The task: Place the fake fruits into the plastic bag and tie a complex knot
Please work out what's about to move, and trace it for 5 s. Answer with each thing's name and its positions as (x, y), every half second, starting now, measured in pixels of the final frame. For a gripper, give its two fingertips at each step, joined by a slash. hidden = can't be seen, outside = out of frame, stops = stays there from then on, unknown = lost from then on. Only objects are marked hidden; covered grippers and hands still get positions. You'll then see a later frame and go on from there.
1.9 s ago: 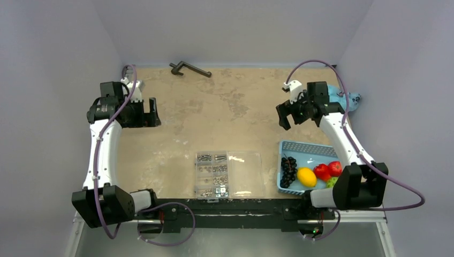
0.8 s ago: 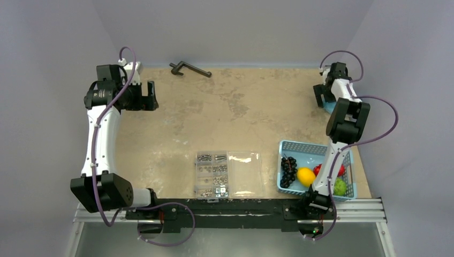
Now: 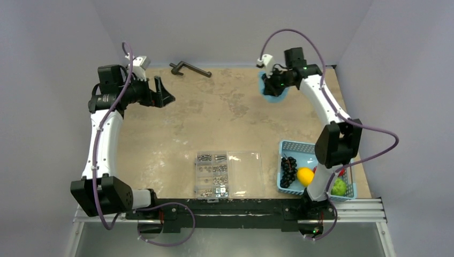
light blue printed plastic bag: (274, 87) (225, 107) (226, 110) (222, 110) (217, 111) (211, 117) (212, 118) (215, 108) (216, 122) (218, 128) (217, 129)
robot's left gripper: (159, 95)/(175, 98) (200, 110)/(209, 108) (207, 123)/(215, 117) (208, 124)/(216, 117) (196, 112)/(196, 112) (201, 114)/(201, 114) (207, 118)/(207, 118) (187, 124)/(187, 124) (189, 138)/(189, 138) (193, 138)/(193, 138) (193, 138)/(193, 138)
robot's right gripper: (264, 93)/(264, 93) (219, 128)/(219, 128) (221, 131)/(221, 131) (222, 134)/(222, 134) (240, 128)/(241, 116) (226, 118)/(237, 102) (224, 123)/(225, 123) (258, 103)/(258, 103) (260, 122)/(267, 120) (215, 129)/(222, 114) (227, 131)/(227, 131)

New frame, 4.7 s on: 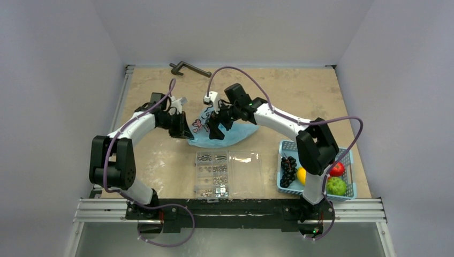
light blue printed plastic bag: (219, 129) (216, 129) (214, 128) (218, 123) (218, 116) (214, 117) (217, 119) (217, 121) (216, 128) (214, 122) (211, 111)
robot's left gripper: (194, 138)/(194, 138) (189, 138)/(189, 138) (187, 140)/(187, 140) (187, 141)/(187, 141) (180, 103)/(192, 109) (205, 88)/(213, 107) (183, 120)/(183, 120) (192, 84)/(199, 103) (218, 100)/(220, 119) (222, 109)/(222, 119) (199, 95)/(199, 95)
robot's right gripper: (210, 137)/(216, 122) (243, 114)/(243, 114) (244, 118)/(254, 107) (243, 130)/(243, 130) (248, 110)/(248, 110) (244, 109)/(244, 109) (254, 107)/(254, 107) (249, 109)/(249, 109) stops

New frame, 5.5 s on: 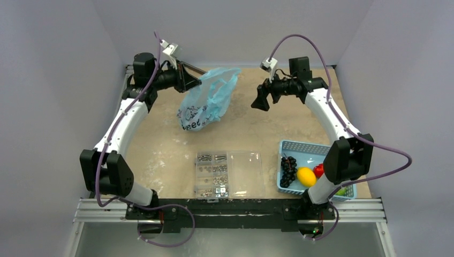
light blue printed plastic bag: (209, 99) (212, 111) (213, 126) (218, 126) (222, 126) (220, 125) (219, 102) (223, 129) (215, 115) (221, 124) (228, 129)
robot's left gripper: (201, 82)/(201, 82) (224, 119)/(224, 119) (236, 124)/(236, 125) (185, 101)/(198, 107) (187, 131)/(196, 121) (197, 119)/(197, 117) (189, 94)/(189, 94) (192, 142)/(192, 142) (195, 96)/(195, 96) (206, 100)/(206, 100) (190, 95)/(206, 90)
robot's right gripper: (251, 105)/(259, 93) (235, 105)/(241, 104) (234, 119)/(234, 120) (242, 116)/(242, 116) (244, 117)/(244, 117) (244, 119)/(244, 119) (259, 90)/(259, 90) (259, 138)/(259, 138) (253, 100)/(261, 84) (203, 113)/(206, 91) (219, 106)/(219, 106)

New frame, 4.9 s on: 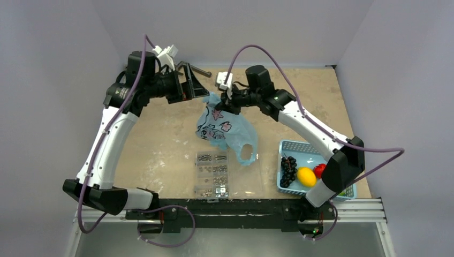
light blue printed plastic bag: (227, 129) (234, 128) (227, 125) (229, 129) (229, 132) (229, 133) (230, 133) (234, 130) (238, 123) (228, 116) (226, 114)
robot's left gripper: (192, 97)/(208, 93) (179, 90)/(192, 76) (176, 105)/(187, 99) (204, 115)/(208, 127) (200, 123)/(202, 141) (202, 126)/(203, 143) (212, 128)/(212, 139) (205, 131)/(205, 131) (186, 120)/(186, 120) (192, 120)/(192, 120) (192, 120)/(192, 120)
robot's right gripper: (216, 107)/(216, 107) (227, 108)/(227, 108) (226, 105)/(226, 105) (229, 115)/(229, 115) (232, 119)/(232, 119) (233, 120)/(233, 120) (233, 121)/(233, 121) (244, 105)/(244, 105) (260, 91)/(260, 91) (251, 76)/(261, 65) (228, 135)/(237, 126)

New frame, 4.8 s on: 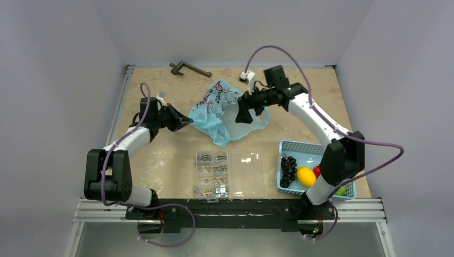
light blue printed plastic bag: (227, 114) (225, 114) (220, 112) (221, 111) (231, 107) (232, 113) (231, 115) (229, 110) (227, 105) (227, 110) (230, 127)
robot's left gripper: (192, 121)/(192, 121) (192, 119)/(192, 119) (178, 115)/(178, 115) (176, 122)/(176, 122) (187, 111)/(192, 108) (187, 99)/(200, 112) (204, 101)/(216, 116) (207, 99)/(207, 99) (203, 95)/(203, 95) (179, 97)/(179, 97) (188, 98)/(203, 113)
robot's right gripper: (236, 119)/(245, 109) (219, 141)/(228, 136) (250, 131)/(250, 131) (264, 128)/(264, 128) (243, 115)/(243, 115) (220, 108)/(220, 108) (214, 106)/(214, 106) (238, 95)/(251, 85) (235, 104)/(237, 102) (254, 110)/(254, 110) (242, 110)/(242, 110)

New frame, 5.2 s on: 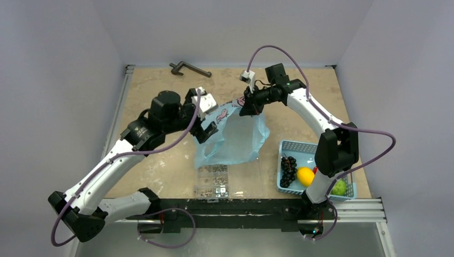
light blue printed plastic bag: (232, 135) (225, 130) (225, 119) (223, 122) (230, 112) (231, 116) (231, 118) (230, 121) stops
light blue plastic basket: (316, 170) (316, 170) (316, 170) (316, 170) (316, 170) (316, 170) (316, 170) (314, 152) (312, 139) stops
dark grape bunch: (288, 171) (288, 171) (288, 171) (288, 171) (288, 171) (288, 171) (288, 171) (289, 146) (290, 128) stops
yellow lemon: (306, 177) (306, 177) (306, 177) (306, 177) (306, 177) (306, 177) (306, 177) (305, 155) (303, 141) stops
red bell pepper: (322, 172) (322, 172) hidden hidden (322, 172) (322, 172) (322, 172) (320, 154) (319, 142) stops
red apple: hidden hidden (336, 169) (336, 169) hidden (336, 169) (336, 169) (334, 155) (333, 146) stops
bumpy green fruit: (336, 186) (336, 186) (336, 186) (336, 186) (336, 186) hidden (336, 186) (330, 168) (326, 156) stops
robot's left gripper: (206, 108)/(218, 129) (206, 114)/(218, 133) (189, 104)/(206, 119) (205, 116)/(205, 116) (206, 111)/(206, 111) (208, 116)/(208, 116) stops
robot's right gripper: (240, 114)/(240, 114) (239, 118)/(239, 118) (237, 111)/(237, 111) (234, 109)/(236, 97) (243, 88)/(255, 72) (296, 112)/(307, 102) (305, 154)/(308, 151) (302, 124)/(305, 122) (292, 125)/(305, 120) (289, 128)/(301, 126) (298, 116)/(298, 116)

